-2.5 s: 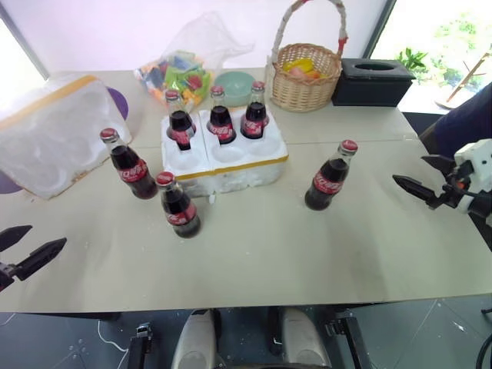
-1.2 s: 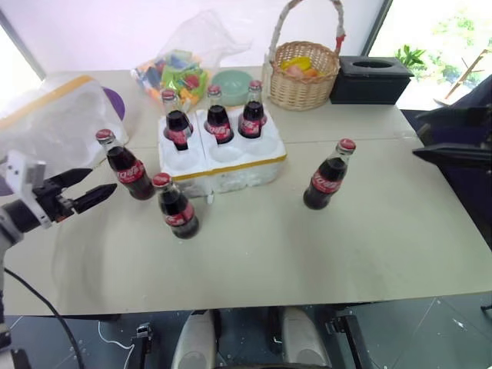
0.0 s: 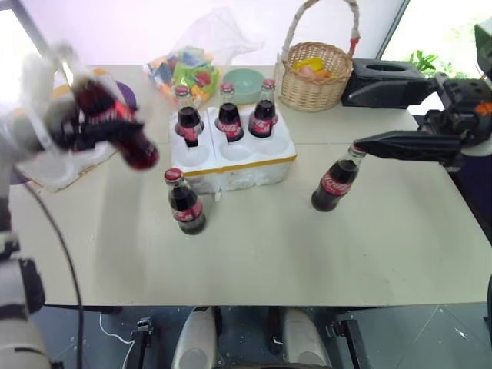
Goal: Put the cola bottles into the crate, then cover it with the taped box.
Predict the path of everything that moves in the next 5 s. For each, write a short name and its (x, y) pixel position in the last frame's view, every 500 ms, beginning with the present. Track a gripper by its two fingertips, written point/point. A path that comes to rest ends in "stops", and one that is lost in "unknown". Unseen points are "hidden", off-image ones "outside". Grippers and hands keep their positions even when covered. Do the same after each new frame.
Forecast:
glass cola bottle: (110, 115) (172, 111) (172, 121) (188, 145) (180, 148) stops
glass cola bottle: (179, 208) (179, 208) (179, 208) (179, 208) (179, 208) (179, 208) (179, 208) (179, 208) (202, 158) (228, 104) (218, 138)
left gripper: (137, 110)/(145, 126) (192, 108)/(201, 123) (190, 122)/(198, 137) (201, 131)/(214, 149) (164, 128)/(173, 153) (124, 137)/(126, 172) (121, 148)/(123, 183) (118, 159)/(121, 195) (135, 155)/(138, 190) (153, 152)/(157, 187) (161, 146)/(168, 181)
right gripper: (347, 98)/(354, 144) (345, 108)/(343, 151) (346, 104)/(338, 145) (333, 108)/(327, 147) (304, 129)/(298, 169) (250, 157)/(241, 197) (207, 172)/(196, 209) (164, 186)/(151, 220) (191, 139)/(180, 161) (219, 87)/(207, 107) (214, 128)/(203, 146)

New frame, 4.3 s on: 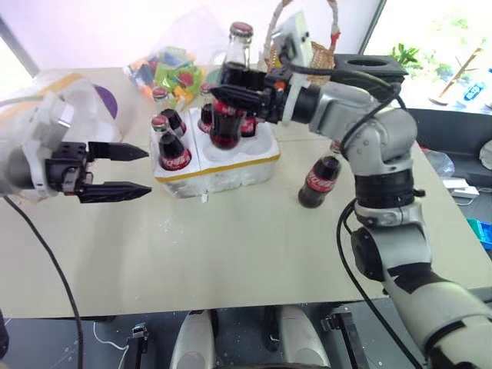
glass cola bottle: (231, 91) (222, 125) (222, 140) stops
glass cola bottle: (328, 177) (328, 177) (328, 177) (328, 177) (328, 177) (329, 174) (300, 131) (263, 125) (261, 135) stops
left gripper: (149, 155)/(152, 189) (158, 148)/(163, 184) (174, 147)/(178, 182) (190, 146)/(190, 180) (198, 146)/(197, 180) (200, 149)/(199, 183) (189, 146)/(192, 180) (179, 143)/(185, 178) (122, 145)/(135, 179) outside outside
right gripper: (221, 71)/(209, 91) (216, 112)/(205, 130) (246, 115)/(230, 139) (316, 153)/(292, 174) (343, 179)/(316, 193) (330, 169)/(307, 181) (292, 128)/(272, 139) (260, 125)/(242, 137) (290, 121)/(270, 143) (322, 124)/(298, 142) (340, 128)/(314, 142)

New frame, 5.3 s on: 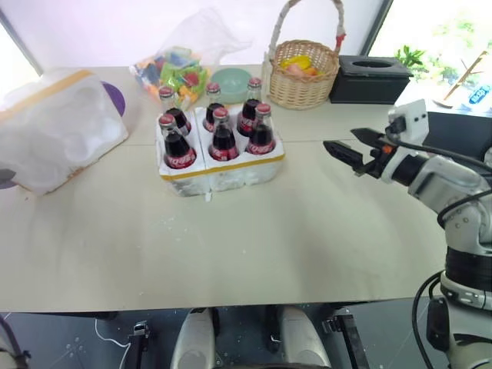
white foam box with yellow tape: (56, 130) (60, 126) (62, 122) (63, 129) (66, 128) (68, 126) (81, 120) (84, 119) (86, 118) (122, 94) (209, 40)
left gripper: (15, 172)/(18, 183) (24, 168)/(25, 176) (27, 163)/(29, 168) (23, 173)/(26, 178) outside (33, 171)/(37, 177) (41, 153)/(56, 167) (50, 155)/(54, 161) (54, 155)/(59, 161) (79, 129)/(82, 135) (146, 65)/(150, 73)
right gripper: (350, 130)/(323, 142) (346, 143)/(319, 154) (341, 150)/(315, 161) (337, 148)/(313, 167) (315, 149)/(298, 181) (317, 150)/(302, 182) (319, 157)/(301, 186) (318, 159)/(300, 189) (315, 160)/(299, 196) (316, 156)/(299, 193) (317, 155)/(298, 188)

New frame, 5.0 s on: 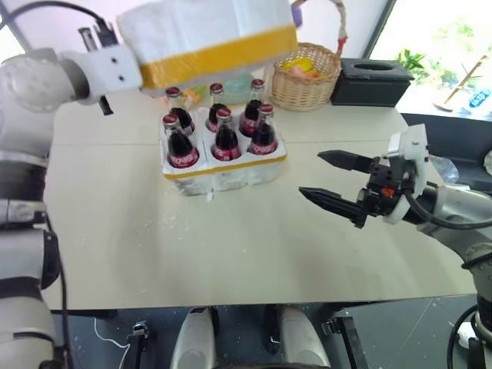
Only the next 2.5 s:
white foam box with yellow tape: (209, 40) (212, 69) (218, 88) (220, 108) (219, 116) (218, 119)
left gripper: (146, 65)/(150, 73) (145, 70)/(148, 77) (140, 94)/(143, 101) (128, 109)/(143, 122) (107, 125)/(137, 145) (101, 132)/(131, 152)
right gripper: (317, 155)/(298, 188) (323, 155)/(302, 182) (319, 154)/(298, 181) (319, 154)/(298, 180) (321, 153)/(301, 179) (327, 152)/(307, 178)

